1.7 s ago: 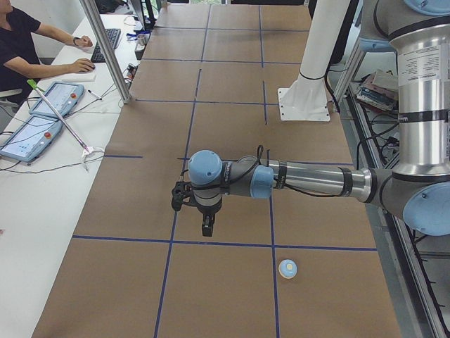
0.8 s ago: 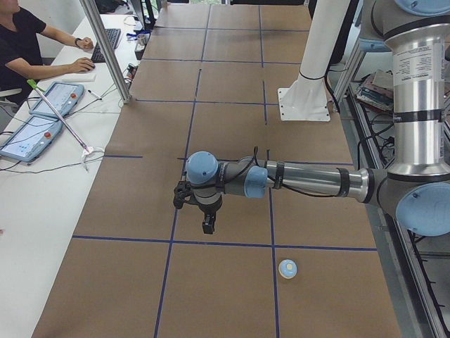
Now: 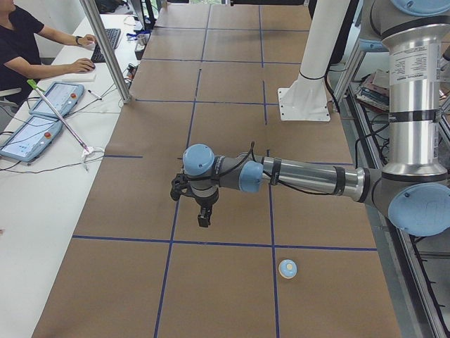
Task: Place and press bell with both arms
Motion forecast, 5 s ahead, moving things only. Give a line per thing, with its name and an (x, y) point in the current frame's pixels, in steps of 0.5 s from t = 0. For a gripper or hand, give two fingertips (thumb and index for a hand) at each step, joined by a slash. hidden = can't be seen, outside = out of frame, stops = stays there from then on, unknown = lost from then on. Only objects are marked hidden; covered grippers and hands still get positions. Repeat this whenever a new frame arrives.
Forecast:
hand on the right: (92, 44)/(97, 42) (101, 42)/(109, 38) (105, 41)/(114, 36) (105, 41)/(115, 37) (105, 41)/(115, 37) (105, 41)/(115, 37) (105, 41)/(115, 37) (105, 41)/(115, 37) (105, 41)/(115, 37) (103, 42)/(113, 38) (98, 47)/(107, 42)
robot's left gripper: (208, 224)/(213, 201) (209, 224)/(214, 202) (222, 231)/(228, 209) (248, 252)/(252, 229) (268, 265)/(272, 242) (275, 276)/(280, 253) (279, 277)/(284, 254) (282, 278)/(287, 256) (284, 278)/(288, 260) (276, 258)/(280, 243) (252, 208)/(255, 194)
robot's right gripper: (232, 8)/(232, 3) (233, 10)/(232, 5) (232, 13)/(231, 8) (234, 19)/(232, 13) stops

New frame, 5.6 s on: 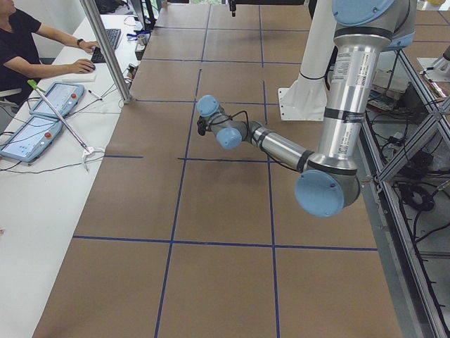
hand on the right: (92, 52)/(101, 47) (93, 51)/(100, 46) (93, 49)/(99, 45) (97, 46)/(105, 42) (104, 42)/(114, 37) (99, 44)/(107, 40) (95, 46)/(101, 43) (92, 47)/(97, 45) (91, 48)/(96, 45) stops
robot's left gripper: (232, 144)/(233, 133) (219, 113)/(220, 103) (210, 103)/(210, 95) (212, 102)/(212, 94) (209, 103)/(209, 94) (205, 98)/(204, 86) (207, 103)/(207, 89) (211, 116)/(212, 100) (213, 119)/(215, 103) stops
robot's right gripper: (233, 19)/(231, 13) (234, 19)/(231, 14) (234, 19)/(231, 14) (234, 19)/(231, 14) (234, 19)/(231, 14) (229, 21)/(227, 16) (219, 39)/(220, 33) (216, 71)/(219, 64) (212, 85)/(215, 82) (211, 91)/(211, 91) (209, 95)/(209, 95)

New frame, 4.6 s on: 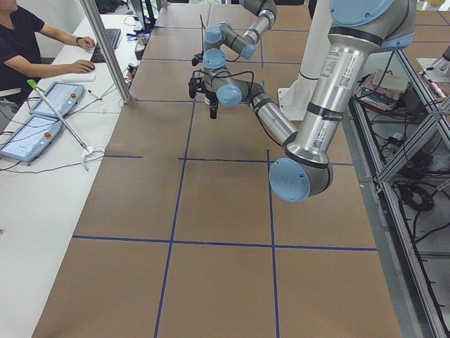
robot's left gripper: (214, 119)/(215, 103) (214, 118)/(215, 102) (214, 118)/(215, 102) (215, 123)/(216, 107) (216, 145)/(220, 129) (209, 175)/(217, 158) (199, 212)/(210, 191) (203, 241)/(214, 218) (202, 237)/(209, 213) (200, 231)/(208, 207) (207, 232)/(214, 209)
robot's right gripper: (210, 92)/(210, 92) (209, 95)/(209, 95) (208, 95)/(208, 95) (208, 79)/(208, 79) (216, 56)/(216, 56) (219, 38)/(220, 34) (219, 18)/(218, 12) (224, 8)/(221, 3) (228, 6)/(226, 1) (231, 7)/(229, 2) (232, 7)/(229, 2)

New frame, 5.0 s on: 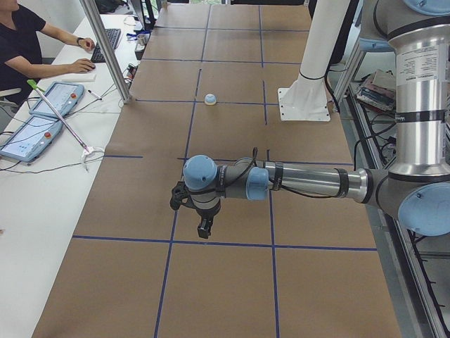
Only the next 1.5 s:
robot's left gripper: (207, 233)/(215, 209) (214, 239)/(220, 215) (221, 243)/(225, 218) (222, 245)/(226, 220)

